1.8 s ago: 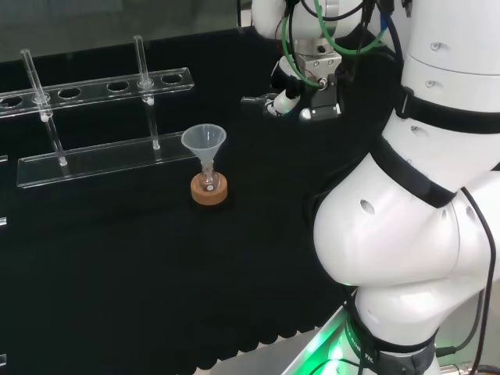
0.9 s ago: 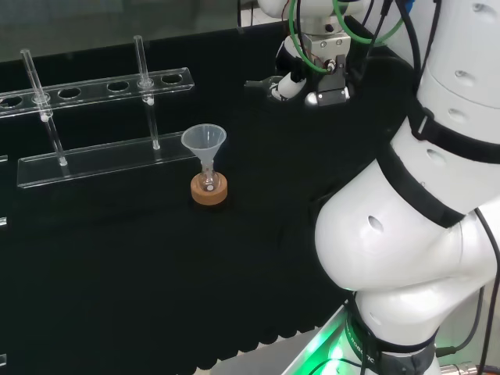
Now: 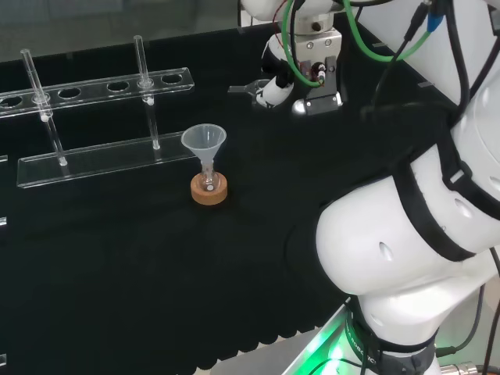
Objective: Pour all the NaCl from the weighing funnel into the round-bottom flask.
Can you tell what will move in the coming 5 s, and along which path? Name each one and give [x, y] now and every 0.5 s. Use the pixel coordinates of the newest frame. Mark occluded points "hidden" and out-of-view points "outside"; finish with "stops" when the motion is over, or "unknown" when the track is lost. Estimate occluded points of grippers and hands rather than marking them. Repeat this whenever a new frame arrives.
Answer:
clear glass weighing funnel: [253, 88] [245, 102] [241, 108] [237, 115] [234, 117] [232, 117] [231, 117] stops
robot's hand: [266, 93] [259, 106] [255, 114] [249, 118] [247, 121] [247, 117] [244, 117] [242, 116] stops

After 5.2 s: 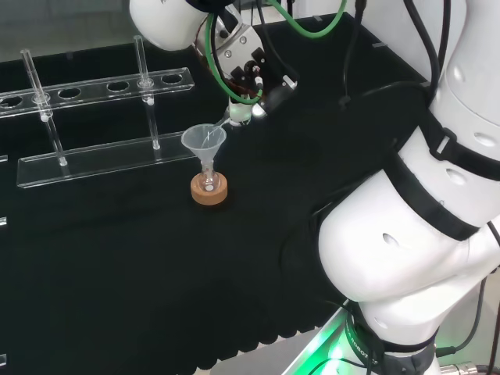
clear glass weighing funnel: [227, 118] [225, 117] [224, 117] [222, 116] [222, 117] [222, 117] [213, 115] [206, 100] [220, 102] [222, 114] [215, 118]
robot's hand: [243, 112] [241, 110] [239, 109] [237, 108] [236, 107] [236, 107] [231, 108] [213, 87] [235, 85] [240, 101] [225, 104]

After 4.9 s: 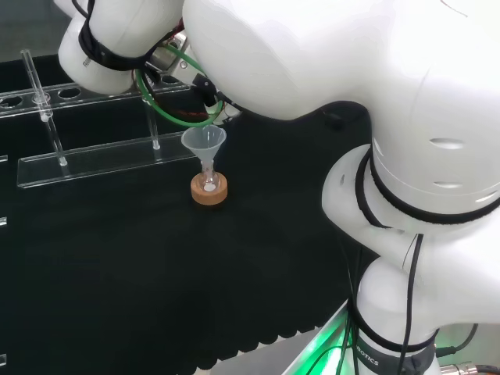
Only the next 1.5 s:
clear glass weighing funnel: [214, 118] [216, 117] [220, 108] [228, 94]
robot's hand: [225, 104] [226, 105] [231, 100] [242, 90]

